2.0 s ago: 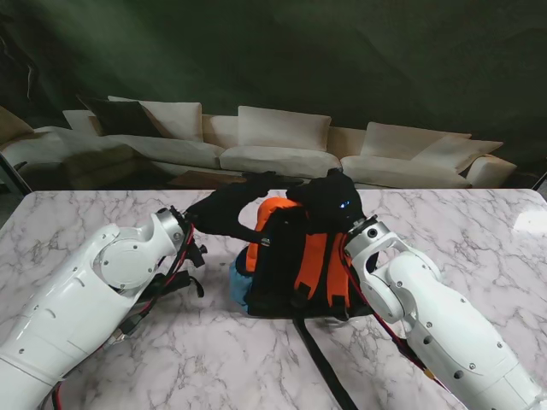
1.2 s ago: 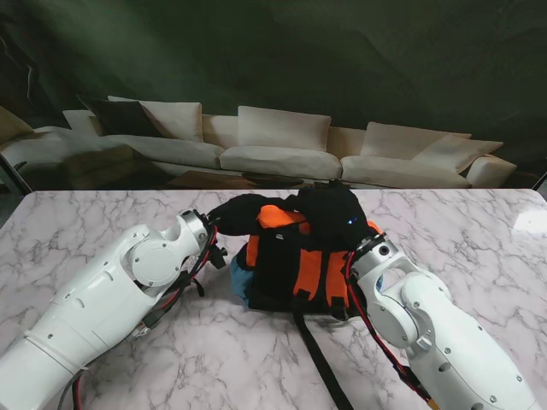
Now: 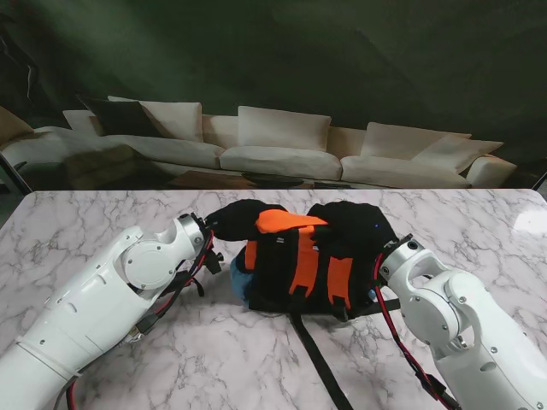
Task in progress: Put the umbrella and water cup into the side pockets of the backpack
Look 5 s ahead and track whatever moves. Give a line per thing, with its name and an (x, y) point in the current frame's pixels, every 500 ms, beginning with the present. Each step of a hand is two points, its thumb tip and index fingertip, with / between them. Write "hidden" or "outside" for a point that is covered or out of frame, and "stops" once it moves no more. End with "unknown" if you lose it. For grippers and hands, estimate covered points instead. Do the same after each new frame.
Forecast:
left black-gloved robot hand: (283, 241)/(288, 215) (249, 239)/(261, 214) (232, 258)/(237, 252) (248, 265)/(255, 262) (247, 275)/(255, 253) (234, 264)/(248, 250) (188, 281)/(199, 255) (139, 300)/(146, 260) (121, 310)/(127, 271) (116, 312)/(122, 279) (115, 305)/(122, 280)
right black-gloved robot hand: (314, 248)/(308, 216) (317, 242)/(314, 214) (316, 240)/(313, 212) (315, 238)/(311, 211) stops

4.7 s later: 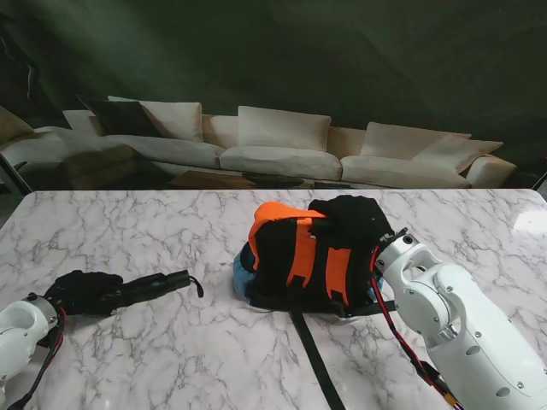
black folded umbrella: (130, 292) (130, 288) (130, 273) (129, 237) (145, 197) (199, 197) (236, 210) (243, 215) (245, 217) (256, 190) (264, 202)
left black-gloved robot hand: (115, 311)/(122, 281) (116, 304)/(121, 279) (115, 290)/(117, 265) (111, 256)/(110, 232) (126, 220)/(121, 193) (178, 220)/(175, 192) (217, 236)/(216, 209) (231, 246)/(230, 217) (240, 250)/(237, 220) (253, 225)/(246, 196) (260, 240)/(261, 209)

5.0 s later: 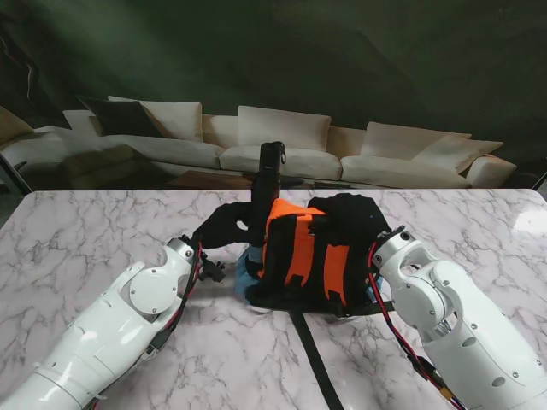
orange and black backpack: (309, 258) (309, 260) (308, 261) (305, 260) (304, 260) (303, 261) (302, 260) (298, 259) stops
black folded umbrella: (264, 202) (264, 220) (252, 228) (240, 232) (243, 232) (244, 232) (242, 235) (236, 240) (232, 243) (234, 240) (239, 235)
left black-gloved robot hand: (260, 240)/(261, 209) (264, 253)/(261, 221) (261, 259)/(250, 222) (247, 262)/(239, 221) (248, 262)/(241, 219) (252, 264)/(244, 222) (249, 265)/(243, 226) (235, 269)/(233, 231) (231, 269)/(231, 228) (235, 257)/(235, 218) (242, 251)/(240, 219)
right black-gloved robot hand: (309, 234)/(308, 207) (307, 235)/(305, 209) (305, 235)/(303, 210) (303, 234)/(301, 209) (302, 236)/(299, 210) (301, 237)/(297, 211) (299, 236)/(296, 211) (295, 237)/(292, 211) (289, 240)/(285, 214) stops

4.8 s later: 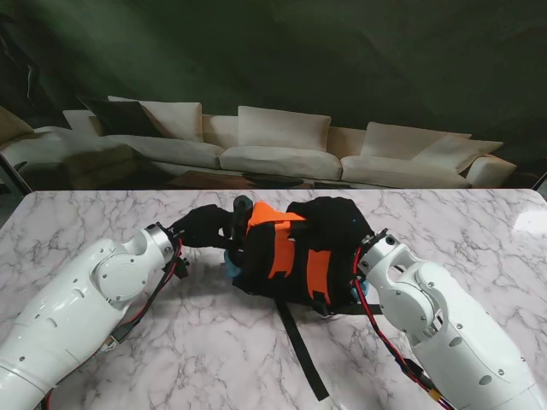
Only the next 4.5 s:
black folded umbrella: (239, 233) (239, 237) (236, 251) (232, 253) (230, 254) (229, 256) (228, 252) (226, 258) stops
left black-gloved robot hand: (242, 249)/(240, 218) (243, 254)/(239, 220) (237, 266)/(239, 232) (225, 234)/(229, 207) (222, 224)/(226, 204) (224, 234)/(226, 220) (220, 237)/(220, 220) (218, 237)/(216, 218) (213, 233)/(212, 215) (209, 228)/(208, 210)
right black-gloved robot hand: (290, 239)/(286, 213) (290, 240)/(287, 213) (289, 241)/(286, 214) (289, 237)/(286, 210) (286, 230)/(283, 203) (282, 222)/(278, 193) (287, 224)/(279, 172) (302, 191)/(298, 134) (345, 171)/(355, 129) (369, 196)/(379, 160)

